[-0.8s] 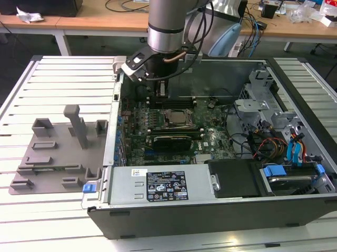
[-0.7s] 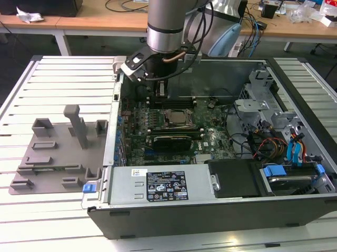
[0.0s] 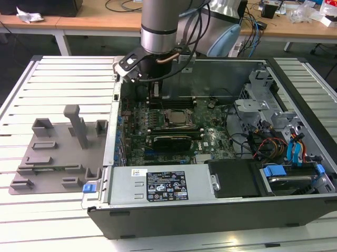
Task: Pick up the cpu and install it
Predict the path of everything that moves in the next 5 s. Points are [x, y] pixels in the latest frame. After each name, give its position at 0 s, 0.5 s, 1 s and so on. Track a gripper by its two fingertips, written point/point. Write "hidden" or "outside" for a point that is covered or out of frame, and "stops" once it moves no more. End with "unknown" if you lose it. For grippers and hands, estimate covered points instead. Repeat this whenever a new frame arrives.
gripper: [153, 111]/[153, 111] [158, 113]/[158, 112] [167, 115]/[167, 115] [170, 118]/[170, 118] [170, 120]/[170, 119] [172, 119]/[172, 119] [176, 118]/[176, 118] [177, 117]/[177, 117] [177, 116]/[177, 116] stops

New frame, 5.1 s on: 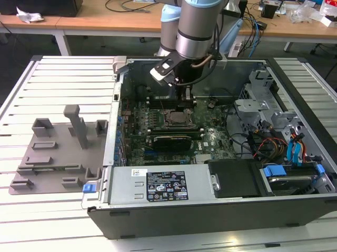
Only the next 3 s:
gripper: [178, 114]/[178, 113] [179, 112]/[179, 112] [179, 111]/[179, 111] [180, 113]/[180, 112] [180, 110]/[180, 110] [180, 107]/[180, 107] [180, 107]/[180, 107]

